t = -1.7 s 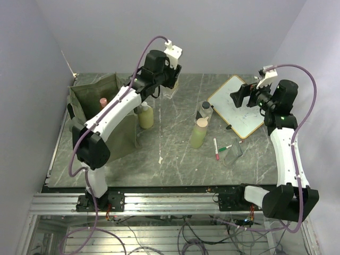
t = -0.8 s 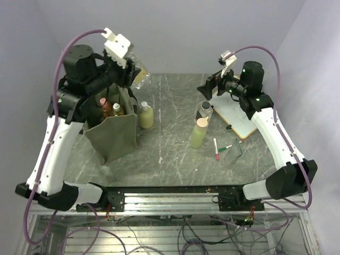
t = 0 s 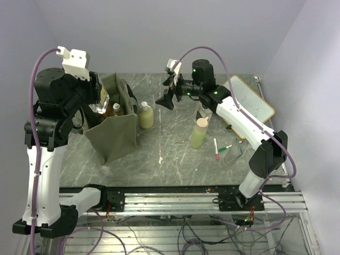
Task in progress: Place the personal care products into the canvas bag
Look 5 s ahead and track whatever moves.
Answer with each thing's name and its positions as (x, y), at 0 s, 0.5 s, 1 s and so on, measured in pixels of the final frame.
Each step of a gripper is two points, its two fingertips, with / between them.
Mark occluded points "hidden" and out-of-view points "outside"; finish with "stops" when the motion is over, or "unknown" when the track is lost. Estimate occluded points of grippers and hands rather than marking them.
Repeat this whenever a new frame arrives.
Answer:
clear bottle with yellow label: (99, 99) (91, 106) (86, 110) (88, 110) hidden hidden hidden hidden hidden hidden hidden
robot's left gripper: (87, 82)/(100, 84) (78, 94)/(90, 93) (72, 93)/(84, 92) (75, 93)/(87, 91) (79, 98)/(90, 97) (78, 103)/(89, 101) (79, 105)/(90, 103) (79, 107)/(90, 104) (81, 111)/(91, 108) (82, 112)/(92, 109) (82, 114)/(92, 110)
robot's right gripper: (156, 102)/(163, 84) (142, 110)/(146, 91) (135, 116)/(137, 98) (134, 119)/(135, 101) (137, 121)/(139, 103) (143, 120)/(145, 101) (146, 119)/(149, 101) (148, 119)/(150, 100) (149, 120)/(152, 101) stops

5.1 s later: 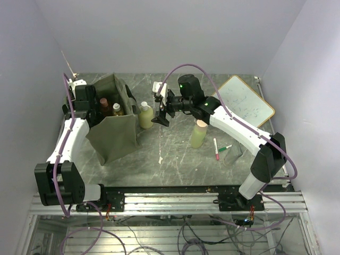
robot's left gripper: (83, 114)/(92, 111) (85, 115)/(94, 111) (84, 114)/(94, 111) (82, 112)/(94, 108) (79, 107)/(96, 102) (80, 89)/(100, 90) (89, 75)/(110, 83) (110, 70)/(129, 82) (117, 68)/(134, 82) stops
robot's right gripper: (152, 120)/(155, 101) (152, 120)/(155, 101) (152, 121)/(155, 102) (152, 121)/(155, 102) (152, 120)/(156, 101) (157, 116)/(164, 96) (180, 102)/(192, 86) (201, 100)/(218, 89) (199, 105)/(215, 96) (198, 111)/(210, 104) (198, 111)/(205, 107)

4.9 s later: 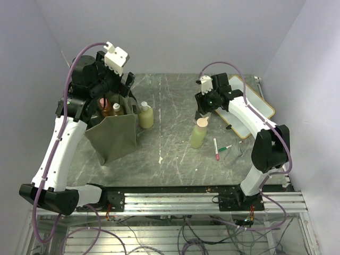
clear bottle with black label: (203, 113) (187, 113) (176, 130) (175, 133) stops
robot's left gripper: (116, 67)/(134, 81) (110, 67)/(129, 79) (109, 66)/(128, 79) (111, 70)/(129, 83) (115, 73)/(133, 87) (137, 79)/(152, 95) (168, 100)/(181, 115) (170, 109)/(185, 121) (168, 114)/(183, 125) (170, 117)/(184, 127) (170, 119)/(183, 130)
robot's right gripper: (199, 111)/(206, 107) (182, 108)/(189, 103) (172, 123)/(178, 117) (172, 129)/(179, 124) (166, 125)/(180, 114) (189, 98)/(206, 91) (211, 86)/(229, 82) (223, 88)/(241, 86) (223, 89)/(241, 87) (223, 91)/(241, 90) (223, 93)/(240, 92)

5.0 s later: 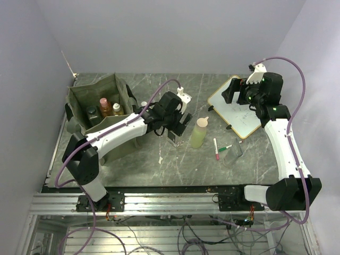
clear bottle with black label: (175, 133) (175, 133) (175, 133) (176, 132) (173, 120) (168, 102) (139, 81) (109, 83) (104, 101) (102, 110) (104, 113)
robot's left gripper: (170, 119)/(184, 129) (168, 123)/(182, 133) (171, 122)/(183, 131) (173, 122)/(182, 134) (174, 105)/(179, 120) (166, 85)/(170, 102) (136, 64)/(145, 82) (96, 63)/(111, 79) (97, 85)/(110, 98) (100, 98)/(110, 110) (104, 102)/(113, 114)
robot's right gripper: (223, 93)/(241, 92) (223, 93)/(240, 92) (223, 94)/(241, 93) (223, 94)/(241, 93) (223, 92)/(240, 91) (220, 88)/(236, 85) (214, 86)/(231, 83) (209, 88)/(225, 84) (197, 88)/(212, 82) (193, 91)/(207, 83) (193, 92)/(207, 84)

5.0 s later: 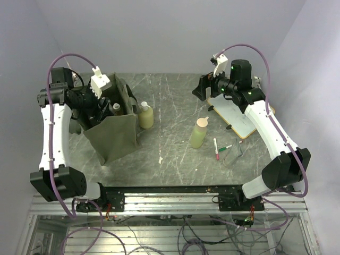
clear bottle with black label: (104, 113) (108, 109) (113, 109) (115, 109) (116, 110) hidden hidden hidden hidden hidden hidden
amber bottle with white cap: (118, 113) (120, 113) (124, 111) stops
robot's left gripper: (105, 102)/(113, 114) (112, 103)/(117, 115) (120, 102)/(124, 114) (122, 105)/(124, 117) (122, 107)/(124, 119) (123, 111)/(126, 123) (123, 112)/(125, 124) stops
robot's right gripper: (193, 92)/(207, 84) (192, 93)/(206, 86) (192, 94)/(205, 86) (191, 95)/(204, 87) (189, 97)/(202, 88) (187, 98)/(200, 89) (184, 100)/(197, 90) (152, 98)/(163, 85) (131, 98)/(141, 88) (128, 97)/(134, 93) (130, 96)/(131, 95)

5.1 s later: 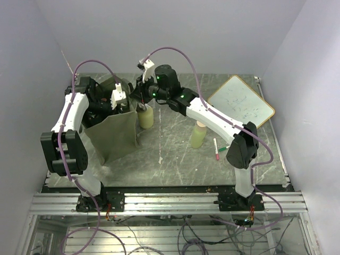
robot's right gripper: (130, 96)/(131, 95) (131, 96)/(131, 95) (134, 96)/(135, 96) (132, 89)/(137, 84) (143, 84)/(149, 79) (149, 84)/(155, 79) (153, 85)/(159, 79) (154, 86)/(160, 80) stops

